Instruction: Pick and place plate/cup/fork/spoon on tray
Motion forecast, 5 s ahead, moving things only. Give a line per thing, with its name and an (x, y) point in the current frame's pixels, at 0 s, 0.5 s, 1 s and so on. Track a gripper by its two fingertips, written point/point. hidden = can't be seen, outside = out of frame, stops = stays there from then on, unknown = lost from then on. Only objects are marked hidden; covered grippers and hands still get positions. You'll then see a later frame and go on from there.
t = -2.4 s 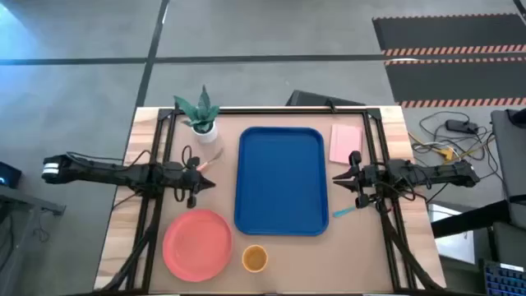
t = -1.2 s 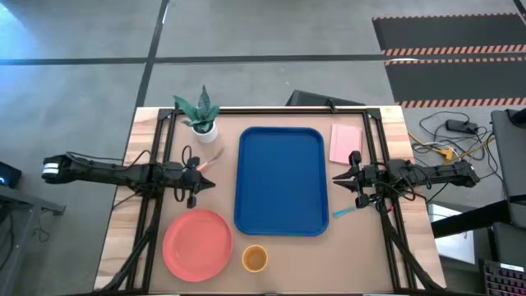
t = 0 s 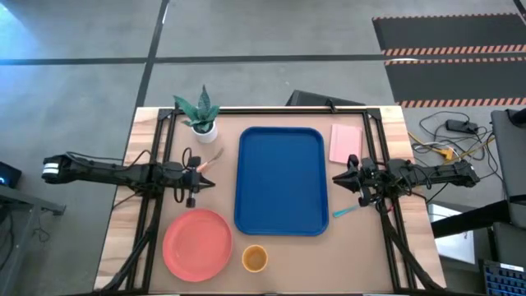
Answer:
robot's left gripper: (214, 185)/(214, 185) (218, 172)/(218, 172) (213, 167)/(213, 167) (207, 166)/(207, 166) (216, 165)/(216, 165) (223, 163)/(223, 163) (237, 178)/(237, 178) (239, 205)/(239, 205) (216, 205)/(216, 205) (211, 208)/(211, 208) (207, 210)/(207, 212)
robot's right gripper: (332, 182)/(332, 181) (332, 181)/(332, 180) (332, 171)/(332, 169) stops

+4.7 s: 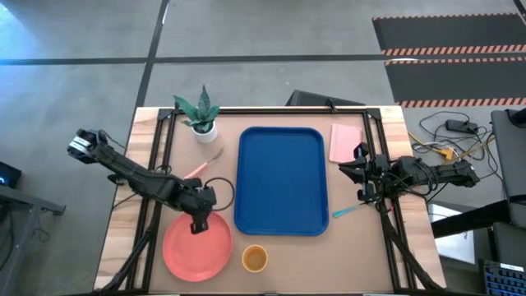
pink plate: (197, 245) (197, 245) (197, 245) (198, 246) (200, 246) (201, 244) (203, 234) (216, 217) (237, 191) (256, 171) (273, 164)
robot's left gripper: (208, 210)/(208, 210) (207, 208)/(207, 213) (206, 204)/(206, 212) (204, 205)/(204, 211) (203, 209)/(203, 210) (202, 209)/(202, 209) (198, 198)/(198, 198) (200, 185)/(200, 185) (214, 163)/(214, 163) (231, 146)/(231, 146) (247, 138)/(247, 138)

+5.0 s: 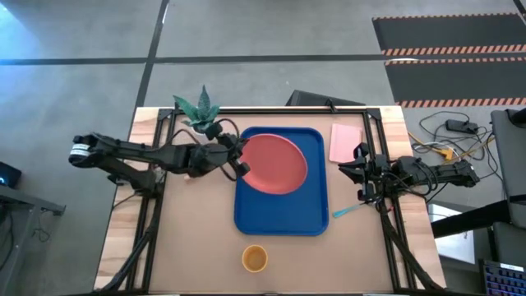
robot's left gripper: (247, 138)/(247, 138) (257, 139)/(257, 139) (259, 141)/(259, 141) (258, 140)/(258, 140) (258, 140)/(258, 140) (257, 140)/(257, 141) (257, 139)/(259, 142) (263, 151)/(264, 153) (270, 169)/(270, 169) (246, 177)/(246, 177) (227, 169)/(227, 169)
robot's right gripper: (336, 169)/(335, 167) (335, 169)/(335, 168) (335, 169)/(335, 168) (335, 169)/(335, 168) (336, 169)/(336, 167) (336, 169)/(336, 167) (336, 169)/(336, 167) (336, 169)/(336, 167) (333, 166)/(333, 165) (319, 161)/(319, 160) (294, 158)/(295, 157)

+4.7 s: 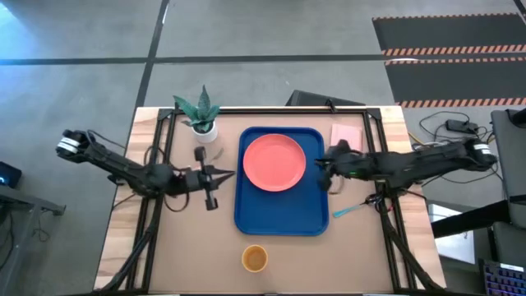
robot's left gripper: (234, 172)/(234, 172) (226, 169)/(226, 169) (226, 169)/(226, 169) (226, 170)/(226, 170) (226, 170)/(226, 170) (226, 170)/(226, 170) (227, 164)/(227, 164) (233, 167)/(233, 167) (209, 169)/(209, 169) (199, 172)/(199, 172) (196, 165)/(200, 170)
robot's right gripper: (313, 160)/(313, 159) (282, 157)/(283, 156) (268, 156)/(269, 155) (270, 155)/(270, 154) (273, 152)/(274, 150) (275, 149)/(276, 148) (274, 142)/(274, 141) (290, 164)/(291, 163) (304, 183)/(304, 181) (303, 187)/(303, 186) (303, 188)/(303, 186)

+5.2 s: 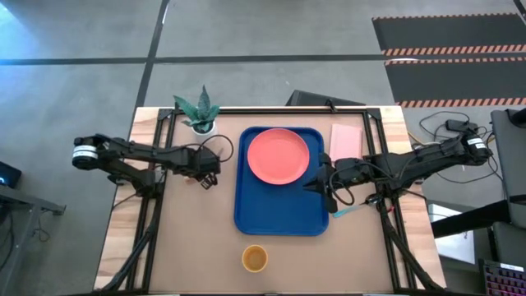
fork with pink handle: (204, 164) (204, 165) (204, 165) (209, 167) (227, 170) (244, 172) (256, 177) (264, 185) (269, 192) (272, 197) (270, 197)
robot's left gripper: (197, 165)/(201, 170) (194, 167)/(197, 171) (196, 169)/(197, 169) (202, 168)/(203, 169) (218, 171)/(218, 172) (238, 174)/(238, 175) (250, 179)/(250, 180) (256, 185)/(256, 186) (256, 188)/(256, 189) (259, 192)/(259, 194) (258, 194)/(258, 196)
robot's right gripper: (303, 188)/(303, 186) (303, 188)/(303, 186) (303, 188)/(303, 186) (303, 190)/(303, 188) (310, 190)/(310, 188) (312, 190)/(311, 188) (317, 188)/(317, 186) (322, 186)/(322, 184) stops

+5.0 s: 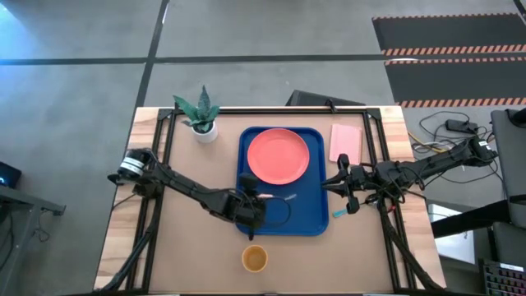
robot's left gripper: (258, 194)/(258, 196) (260, 193)/(259, 196) (257, 194)/(256, 196) (249, 201)/(249, 201) (251, 200)/(251, 200) (247, 202)/(247, 202) (246, 197)/(246, 197) (248, 196)/(248, 196) (242, 175)/(242, 175) (236, 165)/(236, 165) (238, 170)/(238, 170)
robot's right gripper: (322, 185)/(321, 184) (322, 185)/(321, 184) (322, 186)/(321, 184) (321, 185)/(321, 183) (320, 182)/(320, 180) (320, 181)/(320, 179) (320, 182)/(320, 180) (320, 182)/(320, 181) (305, 209)/(304, 207) (283, 234)/(282, 232) (269, 253)/(268, 251)

